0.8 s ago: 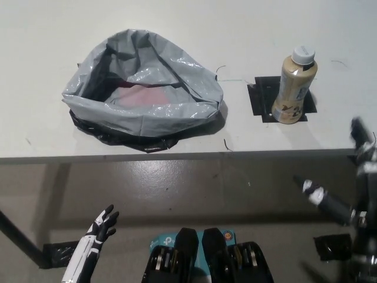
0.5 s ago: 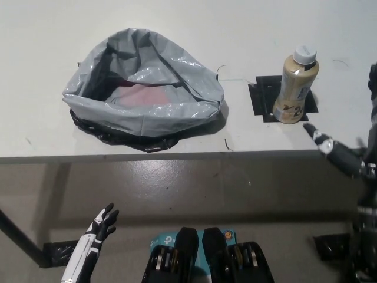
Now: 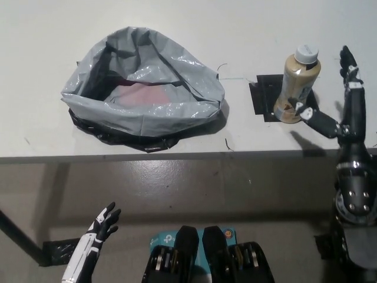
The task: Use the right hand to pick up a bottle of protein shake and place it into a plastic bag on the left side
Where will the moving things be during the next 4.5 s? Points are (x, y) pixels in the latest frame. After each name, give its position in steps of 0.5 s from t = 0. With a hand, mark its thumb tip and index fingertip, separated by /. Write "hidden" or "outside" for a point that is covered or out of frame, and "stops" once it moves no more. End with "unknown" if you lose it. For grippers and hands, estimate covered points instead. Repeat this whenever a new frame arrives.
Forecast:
protein shake bottle: (296, 87) (296, 87) (290, 74) (292, 56) (198, 21) (110, 15) (121, 52) (139, 91) stops
left hand: (118, 218)/(114, 203) (118, 215)/(115, 200) (120, 209)/(116, 194) (120, 202)/(116, 187) (121, 201)/(116, 186) (123, 203)/(120, 188) (125, 210)/(122, 195) (125, 210)/(122, 195) (125, 203)/(123, 187) (127, 191)/(124, 176)
right hand: (290, 100)/(345, 47) (280, 92)/(324, 37) (272, 69)/(295, 47) (273, 50)/(281, 38) (169, 26)/(168, 11) (98, 37)/(90, 26) (113, 77)/(106, 15) (120, 99)/(108, 38) (130, 43)/(147, 0) (238, 124)/(257, 58)

